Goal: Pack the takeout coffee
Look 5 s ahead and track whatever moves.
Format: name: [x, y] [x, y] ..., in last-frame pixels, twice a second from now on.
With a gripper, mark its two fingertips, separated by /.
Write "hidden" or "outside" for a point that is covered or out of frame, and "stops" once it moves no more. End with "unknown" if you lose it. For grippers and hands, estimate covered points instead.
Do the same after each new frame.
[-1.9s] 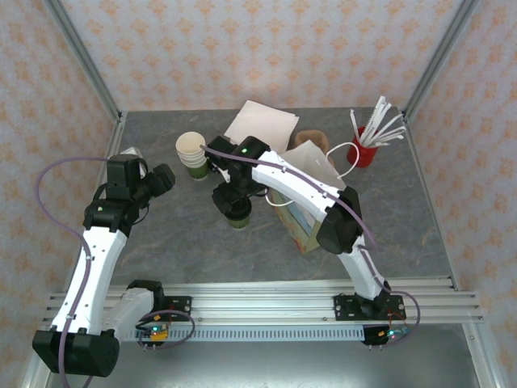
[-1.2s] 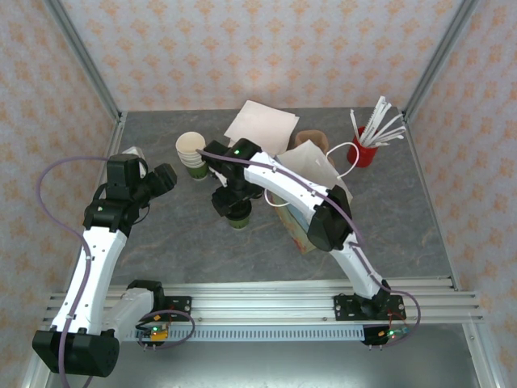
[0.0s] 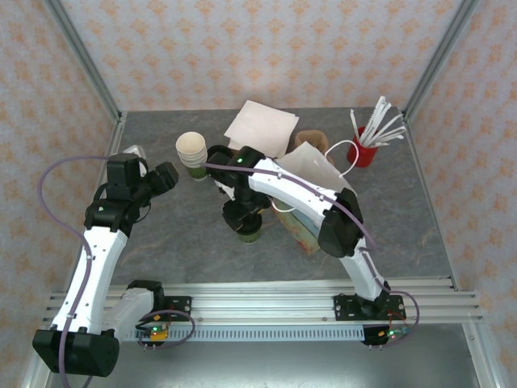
green coffee cup with black lid: [249, 228] [252, 230] [252, 230] [252, 230] [252, 230] [249, 227] [234, 215] [230, 205] [234, 186] [257, 171] [300, 167]
robot's left gripper: [150, 180]/[171, 170] [150, 179]/[171, 169] [150, 180]/[171, 170] [150, 180]/[171, 170] [151, 181]/[171, 171] [151, 181]/[171, 171] [151, 181]/[171, 171] [151, 181]/[171, 172] [164, 178]/[184, 170] [172, 175]/[193, 169] [183, 170]/[205, 166]
robot's right gripper: [239, 226]/[257, 213] [241, 230]/[260, 216] [242, 231]/[261, 217] [242, 231]/[261, 216] [244, 231]/[262, 217] [245, 230]/[261, 217] [226, 217]/[243, 203] [228, 209]/[245, 195] [233, 191]/[252, 178] [263, 168]/[284, 157] [312, 156]/[335, 152]

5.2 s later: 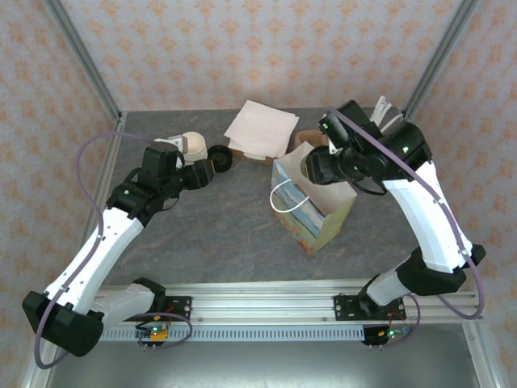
green coffee cup with black lid: [317, 166] [321, 190] [324, 202] [324, 202] [325, 198] [325, 193] [326, 191] [325, 193] [324, 194] [321, 196] [317, 199]
robot's left gripper: [187, 170]/[208, 166] [190, 170]/[212, 166] [193, 170]/[214, 167] [200, 171]/[221, 169] [205, 172]/[226, 170] [222, 176]/[240, 175] [263, 171]/[280, 171] [277, 152]/[291, 155] [288, 156]/[292, 158] [284, 161]/[285, 162] [279, 162]/[280, 163]
robot's right gripper: [316, 170]/[338, 166] [316, 190]/[337, 186] [317, 200]/[337, 198] [316, 199]/[337, 197] [321, 196]/[341, 194] [319, 187]/[339, 184] [320, 187]/[340, 183] [319, 189]/[339, 185] [319, 191]/[339, 186] [314, 195]/[333, 190] [309, 197]/[329, 193]

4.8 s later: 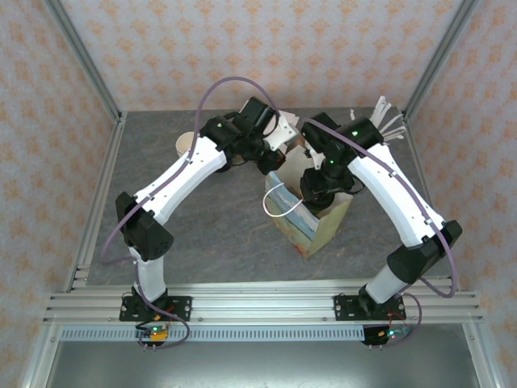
green coffee cup with black lid: [317, 198] [315, 201] [314, 204] [313, 205] [314, 208] [314, 209] [314, 209] stops
robot's right gripper: [311, 197]/[330, 192] [308, 198]/[328, 195] [308, 202]/[328, 199] [306, 201]/[325, 198] [309, 205]/[329, 201] [312, 212]/[331, 208] [310, 211]/[328, 207] [307, 210]/[326, 206] [308, 215]/[326, 210] stops

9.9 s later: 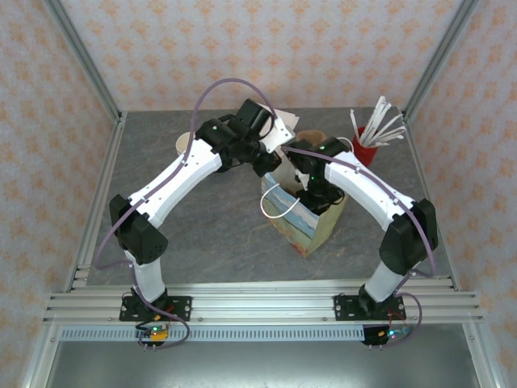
robot's left gripper: [277, 163]/[278, 164] [277, 163]/[278, 164] [277, 163]/[278, 164] [277, 163]/[278, 164] [277, 163]/[278, 164] [276, 162]/[278, 164] [273, 160]/[280, 168] [264, 153]/[276, 163] [252, 153]/[266, 163] [256, 155]/[271, 162] [266, 159]/[273, 162]

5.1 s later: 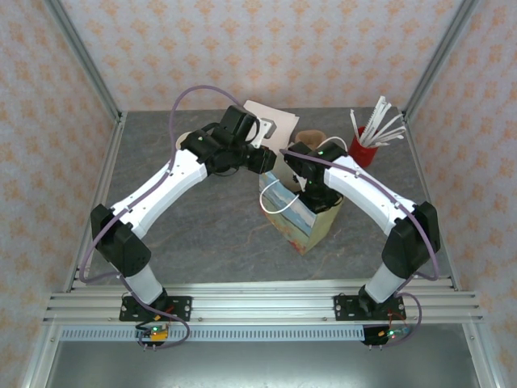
green coffee cup with black lid: [309, 213] [307, 214] [306, 214] [306, 214] [306, 214] [306, 213] [306, 209] [307, 199] [307, 189] [308, 194] [309, 202]
robot's right gripper: [306, 216]/[322, 210] [302, 217]/[318, 211] [302, 217]/[319, 211] [303, 216]/[319, 210] [303, 215]/[320, 209] [303, 215]/[320, 208] [301, 213]/[322, 204] [301, 204]/[323, 196] [298, 192]/[322, 184] [301, 190]/[324, 183] [302, 198]/[324, 191]

